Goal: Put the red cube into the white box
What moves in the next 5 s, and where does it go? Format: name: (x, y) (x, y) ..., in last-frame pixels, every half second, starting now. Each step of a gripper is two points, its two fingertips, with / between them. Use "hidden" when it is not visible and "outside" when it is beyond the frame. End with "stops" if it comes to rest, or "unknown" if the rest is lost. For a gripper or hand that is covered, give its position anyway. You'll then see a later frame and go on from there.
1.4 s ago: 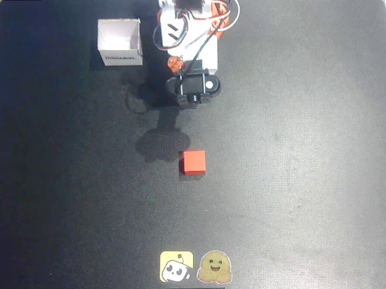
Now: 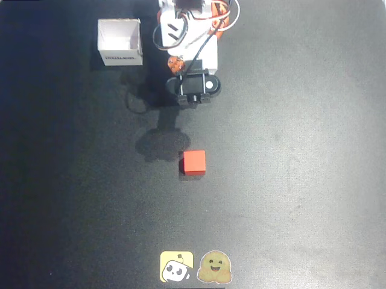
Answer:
red cube: (194, 163) (194, 163) (194, 163) (194, 163) (195, 163) (168, 138) (133, 107) (109, 46) (108, 29) hidden hidden
gripper: (199, 90)/(198, 90) (199, 87)/(189, 88) (205, 127)/(184, 130) (209, 150)/(189, 154) (212, 158)/(194, 160) (209, 156)/(197, 157) (148, 109)/(138, 102) (120, 48)/(116, 37) (117, 36)/(114, 24) (120, 36)/(115, 20) (116, 36)/(116, 35)

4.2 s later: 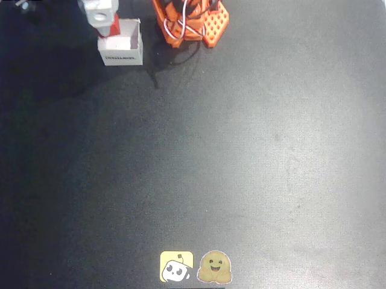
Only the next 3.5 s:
red cube: (109, 27) hidden hidden hidden hidden (126, 44) stops
gripper: (118, 35)/(115, 24) (120, 35)/(114, 17) (114, 64)/(114, 64) (166, 133)/(166, 133) (189, 120)/(189, 120) (192, 97)/(192, 97) (194, 90)/(194, 90) (194, 90)/(194, 90)

